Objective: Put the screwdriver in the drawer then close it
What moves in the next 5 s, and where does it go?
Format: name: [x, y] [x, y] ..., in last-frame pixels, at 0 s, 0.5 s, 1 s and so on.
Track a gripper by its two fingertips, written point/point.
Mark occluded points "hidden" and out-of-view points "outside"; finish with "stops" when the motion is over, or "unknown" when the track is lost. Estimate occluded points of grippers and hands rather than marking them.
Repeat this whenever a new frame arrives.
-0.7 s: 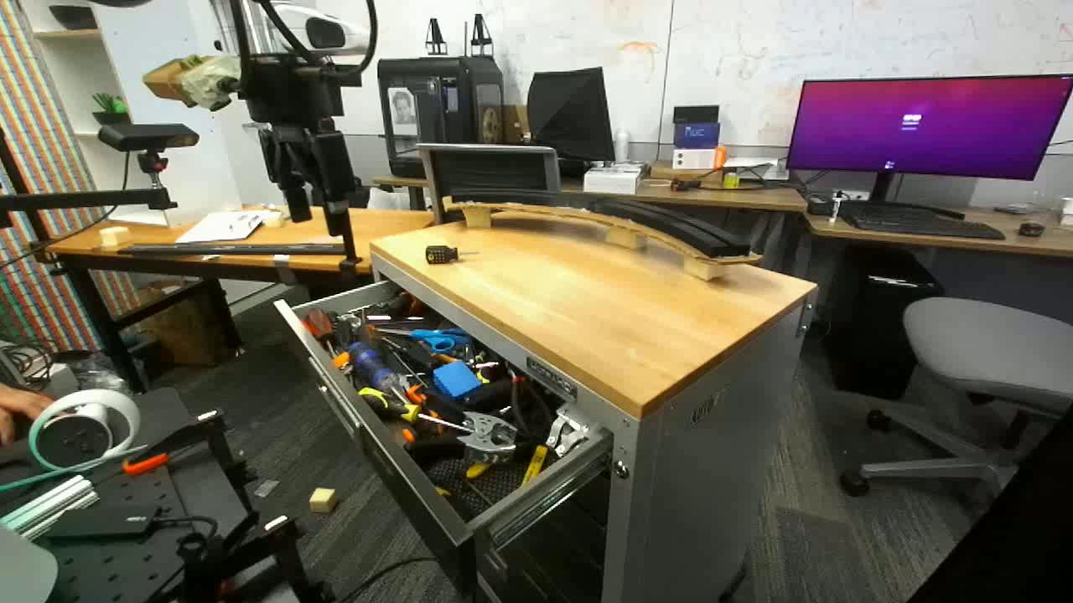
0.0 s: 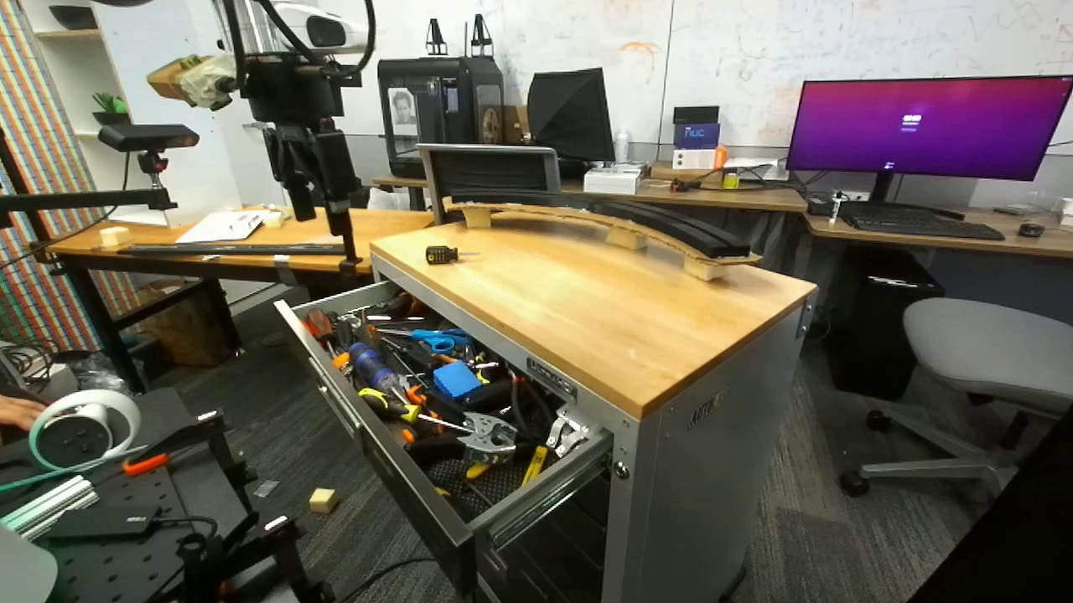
stubby black and yellow screwdriver: [444, 255] [444, 255] [444, 255] [444, 255] [445, 255] [424, 265] [387, 284] [362, 301] [384, 316] [406, 331] [422, 342]
gripper: [344, 233]/[310, 222] [381, 261]/[355, 244] [399, 256]/[373, 243] [430, 253]/[405, 240] [458, 257]/[441, 249] [458, 260]/[451, 256] [422, 268]/[411, 265] [371, 306]/[359, 305] [370, 316]/[355, 317] [399, 305]/[366, 308] [411, 325]/[365, 325]

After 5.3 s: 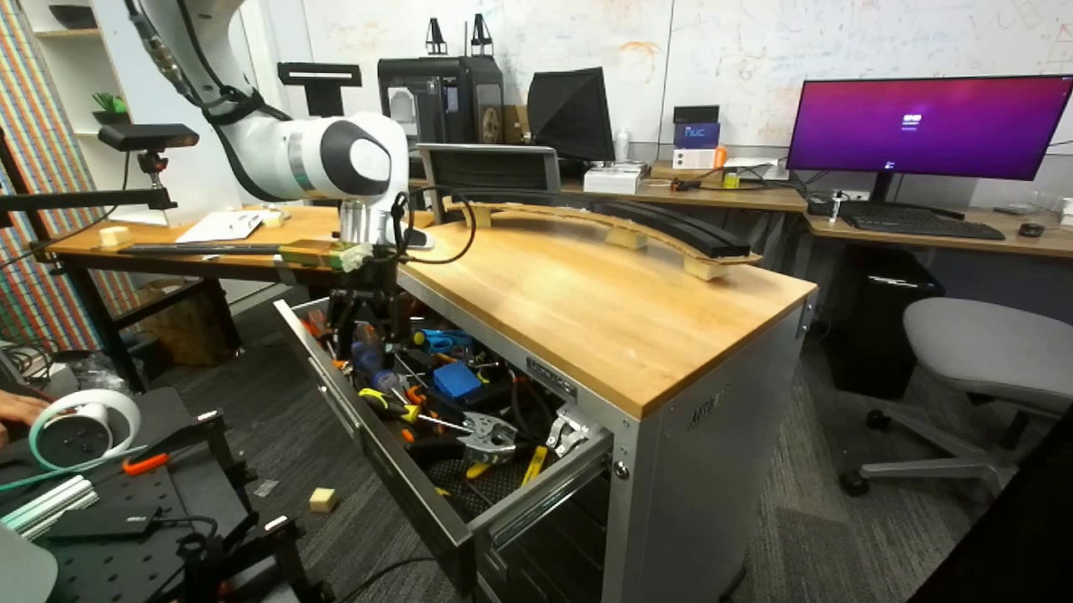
wide metal tool drawer: [439, 404] [417, 414] [414, 415] [417, 414] [456, 396] [470, 388] [480, 382] [491, 376] stops
gripper: [389, 367]/[348, 360] [328, 396]/[319, 383] [272, 387]/[272, 385] [285, 421]/[286, 419] [340, 401]/[339, 399] [400, 377]/[398, 376] [437, 357]/[435, 357] [448, 345]/[446, 345] [447, 331]/[435, 327] [415, 296]/[389, 287] [381, 241]/[353, 231]

